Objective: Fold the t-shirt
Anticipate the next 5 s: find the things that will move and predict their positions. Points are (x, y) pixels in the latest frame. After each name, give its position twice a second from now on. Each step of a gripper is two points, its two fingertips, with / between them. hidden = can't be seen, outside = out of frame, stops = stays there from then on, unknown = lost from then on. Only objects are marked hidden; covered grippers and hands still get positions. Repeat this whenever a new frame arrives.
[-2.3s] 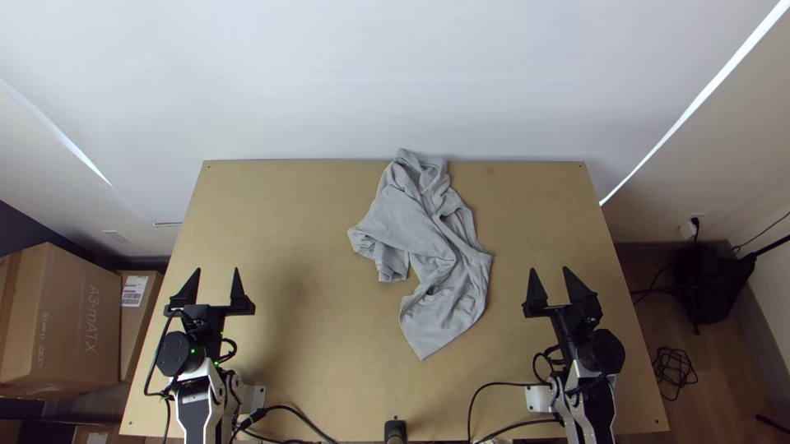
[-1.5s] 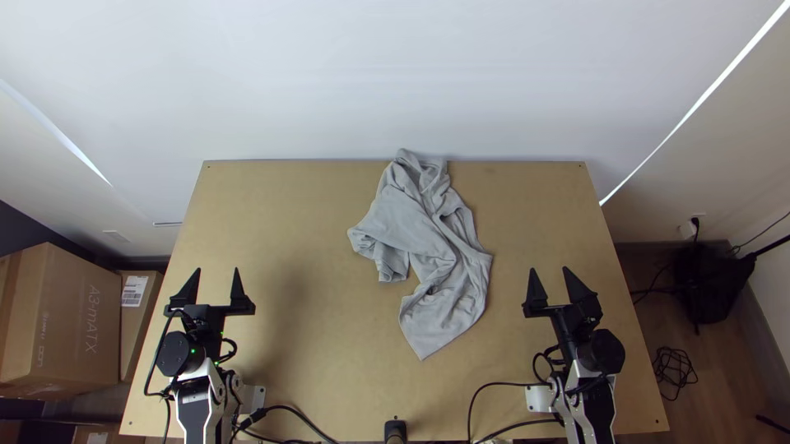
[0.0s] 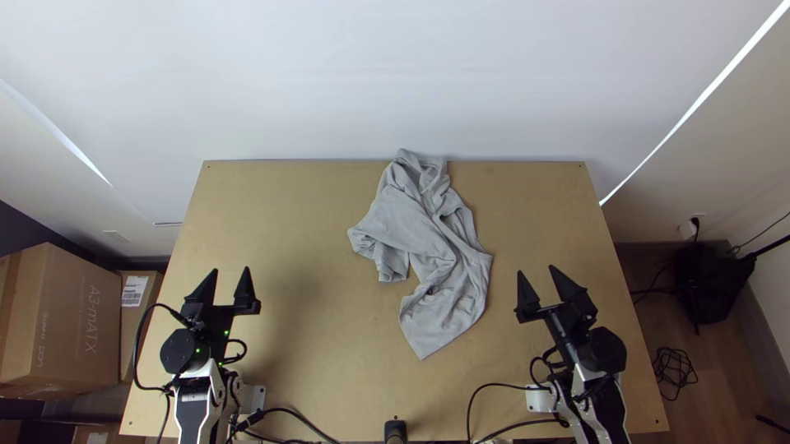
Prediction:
robot's left gripper: (219, 269)/(254, 268) (212, 240)/(249, 239) (237, 236)/(271, 237) (241, 239)/(275, 239) (240, 240)/(273, 239) (248, 247)/(280, 246) (296, 236)/(326, 242) (349, 204)/(377, 209) (364, 199)/(391, 204) stops
robot's right gripper: (517, 270)/(550, 264) (522, 253)/(558, 247) (487, 290)/(517, 288) (470, 307)/(500, 309) (464, 299)/(493, 303) (463, 304)/(491, 308) (469, 293)/(497, 298) (479, 290)/(506, 297) (480, 285)/(507, 292) (483, 280)/(509, 287) (486, 277)/(512, 285)

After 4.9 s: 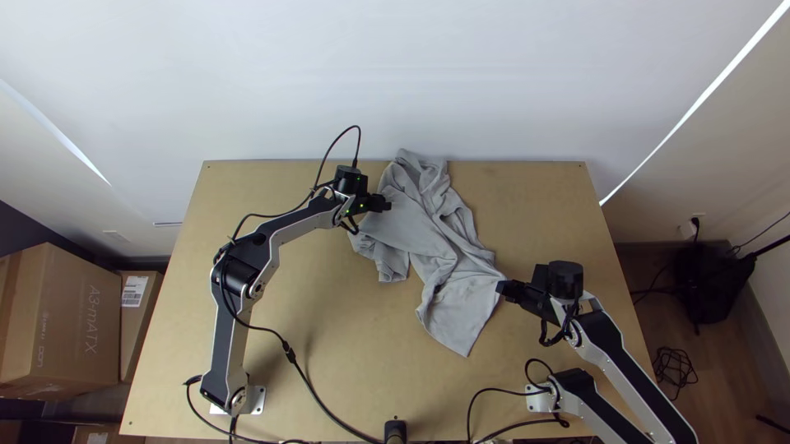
grey t-shirt: (432, 247) (433, 244) (420, 202) (414, 233) (409, 258) (409, 258) (409, 259) (408, 259) (408, 258) (406, 251) (402, 231)
robot's left gripper: (370, 198)/(395, 203) (356, 190)/(381, 191) (290, 149)/(321, 145) (289, 213)/(319, 212) (315, 285)/(342, 293) (305, 269)/(331, 274) (314, 265)/(339, 270) (323, 272)/(348, 279) (323, 272)/(348, 280) (293, 247)/(322, 252) (224, 183)/(224, 183)
robot's right gripper: (485, 278)/(511, 285) (500, 268)/(525, 279) (550, 194)/(575, 211) (548, 198)/(574, 217) (533, 233)/(560, 250) (527, 238)/(555, 255) (525, 242)/(553, 258) (524, 245)/(552, 262) (524, 246)/(552, 263) (532, 230)/(559, 248) (553, 157)/(586, 168)

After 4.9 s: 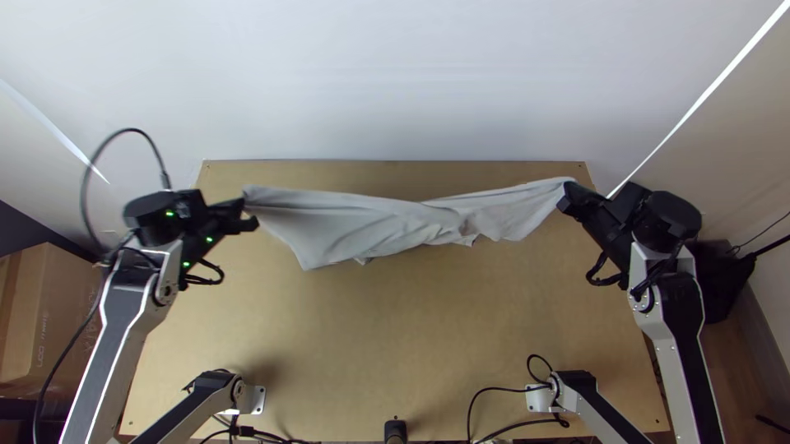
grey t-shirt: (401, 222) (406, 268) (411, 315) (402, 347) (390, 351) (396, 338) (395, 308) (390, 274) (390, 264) stops
robot's left gripper: (244, 200)/(244, 200) (147, 127)/(147, 127) outside (20, 231)/(84, 230) (216, 269)/(255, 273) (268, 243)/(268, 243) (275, 205)/(275, 205) (281, 173)/(281, 173) (257, 144)/(285, 140) (227, 145)/(260, 139) (225, 222)/(261, 223)
robot's right gripper: (550, 172)/(582, 184) (590, 93)/(629, 102) outside (768, 191)/(788, 170) (507, 241)/(532, 241) (482, 222)/(506, 229) (476, 188)/(499, 198) (469, 159)/(492, 169) (472, 146)/(495, 156) (532, 140)/(557, 158) (531, 232)/(560, 248)

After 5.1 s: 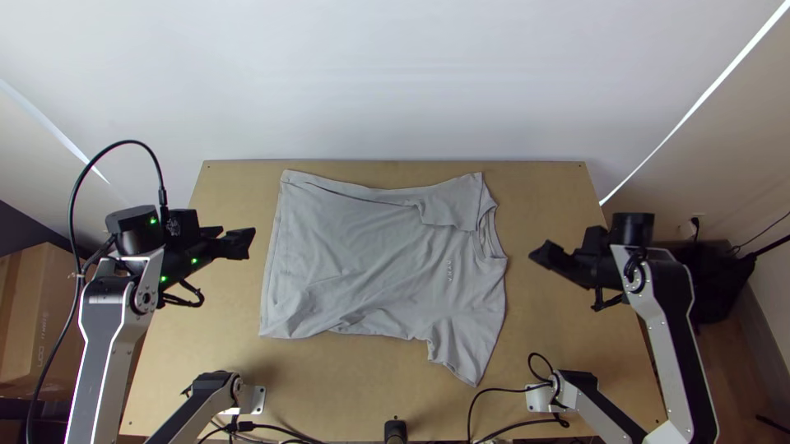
grey t-shirt: (390, 264) (390, 264) (390, 264) (390, 264) (390, 264) (390, 264) (390, 264) (390, 263) (388, 243) (385, 204) (382, 159)
robot's left gripper: (224, 229)/(260, 232) (225, 238)/(261, 241) (228, 243)/(264, 247) (240, 293)/(268, 312) (242, 327)/(262, 351) (247, 326)/(266, 349) (254, 324)/(271, 346) (259, 323)/(277, 345) (240, 270)/(267, 283) (231, 189)/(231, 189) (164, 79)/(164, 79)
robot's right gripper: (525, 252)/(554, 267) (500, 299)/(530, 312) (489, 303)/(518, 313) (480, 302)/(509, 309) (480, 302)/(509, 308) (479, 300)/(508, 307) (478, 300)/(508, 307) (479, 299)/(509, 307) (497, 261)/(524, 272) (533, 178)/(564, 186) (567, 84)/(609, 90)

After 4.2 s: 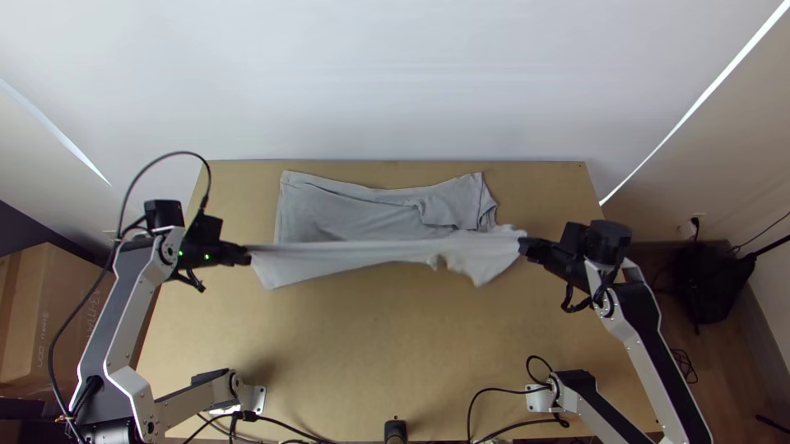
grey t-shirt: (386, 231) (384, 186) (381, 141) (400, 228) (399, 315) (390, 321) (393, 312) (396, 304) (397, 282) (397, 257) (397, 257)
robot's left gripper: (231, 247)/(261, 254) (204, 137)/(204, 137) (95, 51)/(149, 45) outside (67, 172)/(75, 171) (228, 236)/(233, 235) (258, 228)/(258, 228) (270, 204)/(270, 204) (276, 179)/(276, 179) (270, 173)/(292, 168) (270, 177)/(296, 170)
robot's right gripper: (506, 232)/(534, 240) (545, 141)/(578, 149) (608, 47)/(656, 55) outside (709, 146)/(743, 145) (506, 228)/(537, 227) (478, 220)/(506, 224) (471, 198)/(498, 203) (471, 168)/(496, 174) (469, 156)/(494, 163) (471, 155)/(496, 163)

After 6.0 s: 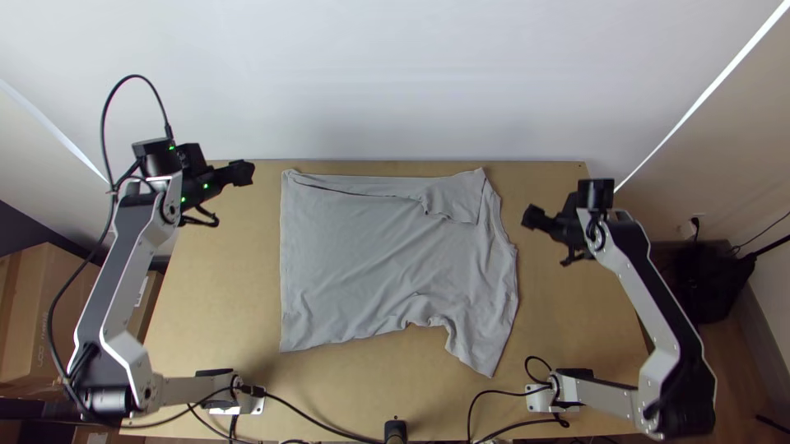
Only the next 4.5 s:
grey t-shirt: (397, 257) (397, 257) (397, 257) (397, 257) (397, 257) (397, 257) (399, 252) (401, 245) (396, 212) (395, 158)
robot's left gripper: (226, 174)/(258, 167) (226, 209)/(261, 208) (226, 216)/(261, 215) (245, 281)/(276, 292) (254, 331)/(278, 353) (265, 340)/(287, 362) (278, 332)/(298, 355) (268, 282)/(296, 296) (255, 213)/(255, 213) (217, 118)/(217, 118)
robot's right gripper: (521, 217)/(552, 231) (509, 274)/(539, 288) (502, 295)/(531, 308) (495, 290)/(523, 301) (494, 287)/(523, 297) (495, 286)/(523, 295) (496, 285)/(524, 294) (506, 272)/(534, 283) (534, 197)/(565, 204) (550, 110)/(585, 115)

